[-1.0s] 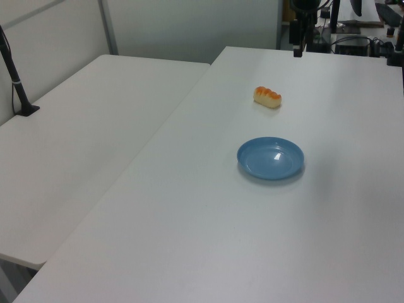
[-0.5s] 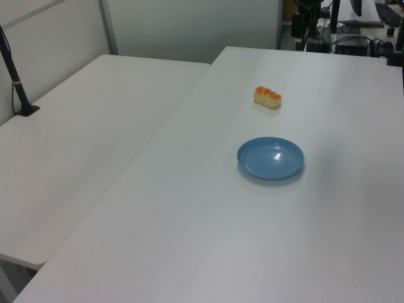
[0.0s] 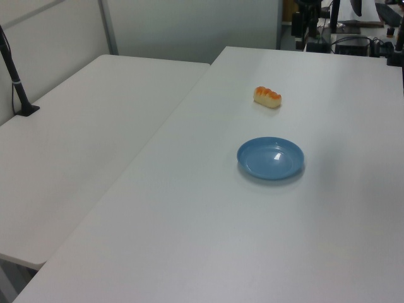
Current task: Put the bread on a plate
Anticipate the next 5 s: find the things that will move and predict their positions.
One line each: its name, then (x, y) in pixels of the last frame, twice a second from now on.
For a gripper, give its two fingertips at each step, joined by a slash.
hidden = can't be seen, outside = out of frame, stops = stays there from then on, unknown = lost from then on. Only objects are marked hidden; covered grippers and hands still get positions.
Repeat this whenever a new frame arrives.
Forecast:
bread roll with orange top: (267, 97) (267, 97) (267, 97) (267, 97) (267, 97) (267, 98) (267, 75) (265, 52) (259, 55) (255, 74) (257, 102)
gripper: (312, 37)/(301, 50) (305, 33)/(292, 44) (293, 48)/(277, 58) (283, 79)/(266, 88) (277, 90)/(260, 99) (272, 95)/(261, 101) (269, 76)/(265, 78) (266, 52)/(262, 54) (260, 56)/(257, 57) (255, 72)/(251, 74) (258, 104)/(255, 108)

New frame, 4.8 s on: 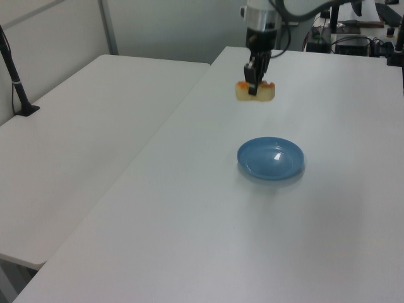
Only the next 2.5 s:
bread roll with orange top: (255, 91) (260, 128) (267, 151) (272, 157) stops
gripper: (256, 92)/(253, 95) (262, 128)/(259, 133) (269, 150)/(266, 157) (270, 139)/(261, 159) (277, 87)/(263, 101) (300, 49)/(288, 61)

